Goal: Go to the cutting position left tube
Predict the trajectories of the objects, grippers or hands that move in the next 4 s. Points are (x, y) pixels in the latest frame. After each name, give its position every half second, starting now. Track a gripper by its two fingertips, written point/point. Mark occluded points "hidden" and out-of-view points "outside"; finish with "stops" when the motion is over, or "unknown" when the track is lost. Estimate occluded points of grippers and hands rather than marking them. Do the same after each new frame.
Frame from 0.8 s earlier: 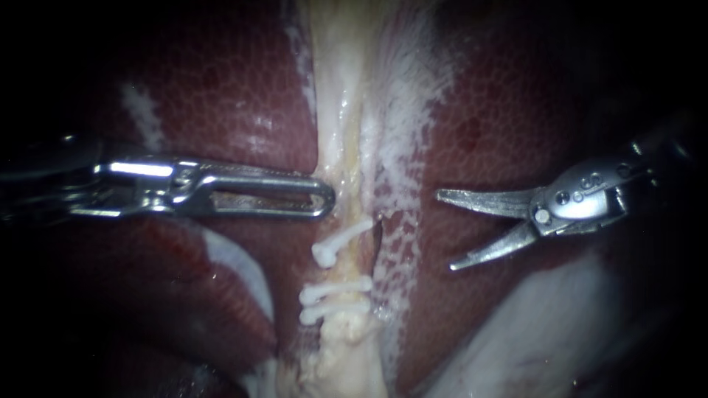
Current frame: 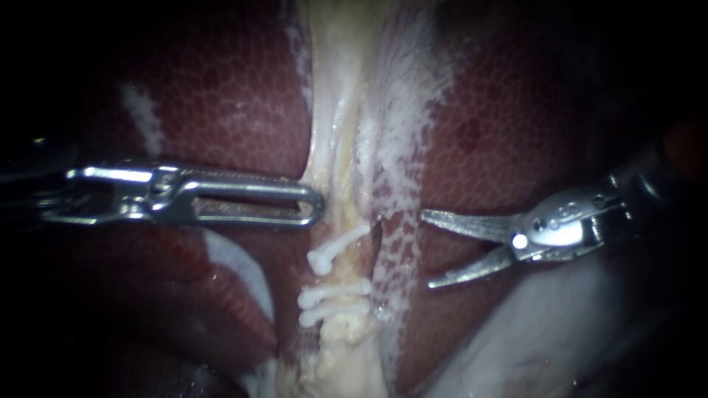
pale duct with white clips: (341, 254) (325, 256) (309, 261) stops
left gripper: (323, 205)/(319, 212) (298, 201)/(294, 210) (271, 203)/(268, 212) stops
right gripper: (421, 216)/(428, 286) (402, 239)/(412, 306) (358, 262)/(365, 324) (327, 266)/(345, 325) (320, 274)/(329, 332) (313, 282)/(312, 339) (307, 284)/(297, 337) (300, 286)/(283, 333) (295, 287)/(272, 329)

